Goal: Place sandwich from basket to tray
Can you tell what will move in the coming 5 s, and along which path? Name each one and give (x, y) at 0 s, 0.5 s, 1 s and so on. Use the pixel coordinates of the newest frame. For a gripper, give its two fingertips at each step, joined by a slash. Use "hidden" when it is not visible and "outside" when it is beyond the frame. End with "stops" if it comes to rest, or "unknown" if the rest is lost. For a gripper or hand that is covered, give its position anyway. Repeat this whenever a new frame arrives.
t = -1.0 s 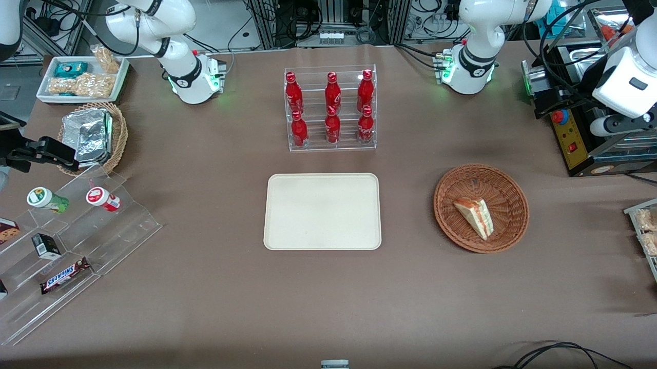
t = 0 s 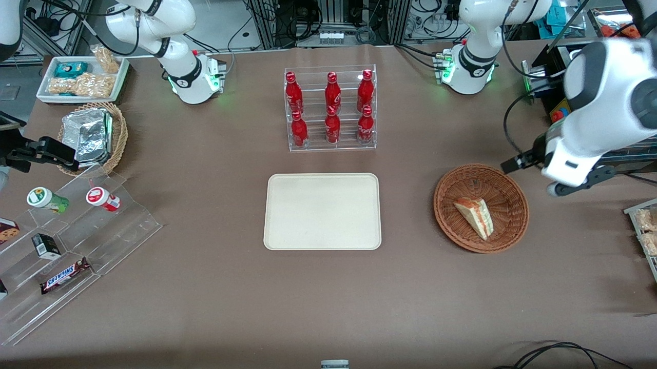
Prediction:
triangular sandwich: (475, 217) (475, 217) (475, 217) (475, 217) (457, 214) (411, 204) (366, 195) (343, 200) (325, 204) stops
gripper: (505, 169)/(537, 156) (488, 201)/(508, 181) (479, 219)/(495, 200) (470, 222)/(487, 204) (469, 217)/(478, 207) (464, 204)/(469, 200) (364, 179)/(369, 179) (325, 186)/(330, 186) (321, 198)/(339, 196) (398, 183)/(433, 172) (521, 163)/(558, 150)

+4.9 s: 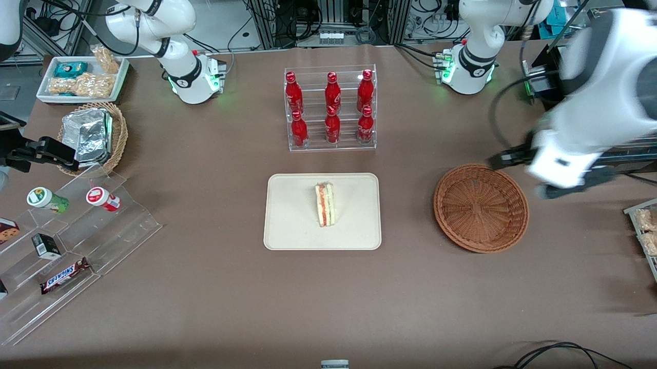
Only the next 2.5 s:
gripper: (495, 166)/(532, 154) (546, 153)/(584, 138) (543, 129)/(583, 117) (542, 125)/(582, 114) (541, 122)/(584, 117) (542, 124)/(585, 120)

